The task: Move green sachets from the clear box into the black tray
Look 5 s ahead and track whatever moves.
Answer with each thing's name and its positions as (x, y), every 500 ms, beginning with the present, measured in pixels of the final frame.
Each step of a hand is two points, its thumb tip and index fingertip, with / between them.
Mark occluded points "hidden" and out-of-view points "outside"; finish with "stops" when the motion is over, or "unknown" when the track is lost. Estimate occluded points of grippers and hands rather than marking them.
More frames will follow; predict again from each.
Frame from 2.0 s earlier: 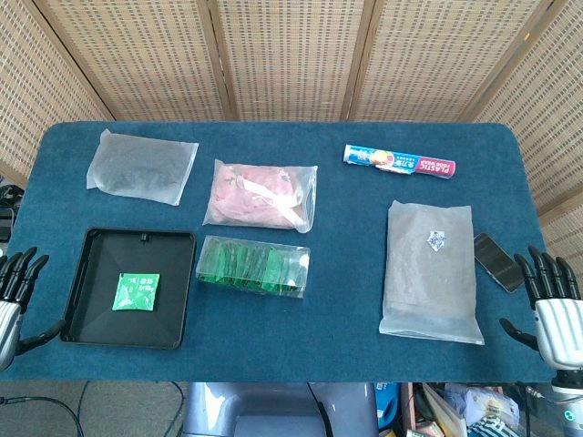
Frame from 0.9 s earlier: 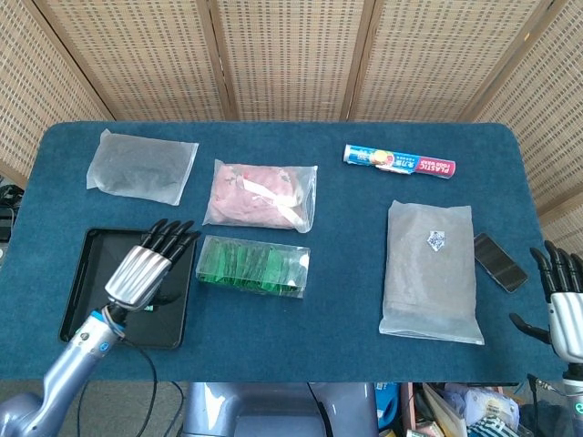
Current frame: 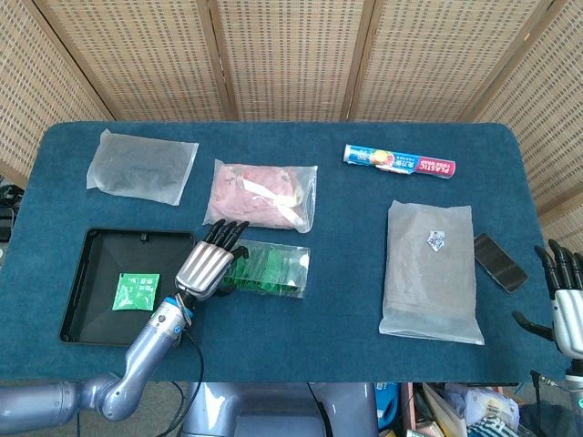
left robot hand: (234, 287)/(247, 255) (240, 283)/(252, 256) (244, 280)/(254, 259) (245, 276)/(255, 257) (243, 260)/(251, 246) (241, 240)/(249, 230) (242, 211)/(251, 165) (245, 208)/(255, 164) (240, 223)/(256, 198) (251, 257)/(266, 244) (276, 271)/(293, 258)
right robot hand: (514, 313)/(537, 247) (515, 312)/(537, 247) (514, 313)/(537, 247) (514, 313)/(537, 247) (514, 313)/(537, 247) (515, 312)/(537, 247) (519, 310)/(542, 244) (523, 308)/(547, 242) (519, 308)/(541, 242) (521, 307)/(544, 242) (524, 307)/(548, 241)

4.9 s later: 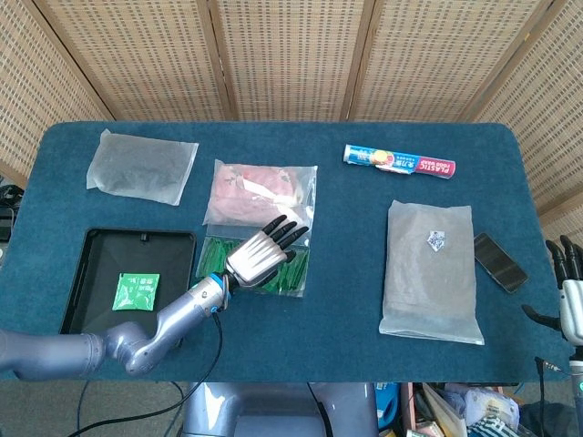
green sachet: (285, 272) (285, 272) (285, 272) (285, 272) (285, 272) (285, 272) (285, 272) (286, 271) (283, 263) (257, 239) (173, 251)
left robot hand: (276, 271)/(292, 259) (278, 271)/(294, 257) (282, 269)/(297, 254) (286, 268)/(300, 253) (286, 267)/(299, 253) (286, 267)/(297, 256) (287, 267)/(295, 260) (286, 263)/(293, 257) (282, 253)/(291, 245) (246, 233)/(252, 225) (161, 247)/(165, 239)
right robot hand: (524, 307)/(547, 241) (526, 306)/(551, 241) (527, 305)/(554, 241) (529, 305)/(556, 240) (529, 305)/(557, 240) (529, 305)/(557, 240) (529, 305)/(557, 240) (528, 305)/(556, 240) (525, 306)/(551, 241) (520, 309)/(544, 243) (513, 311)/(534, 245)

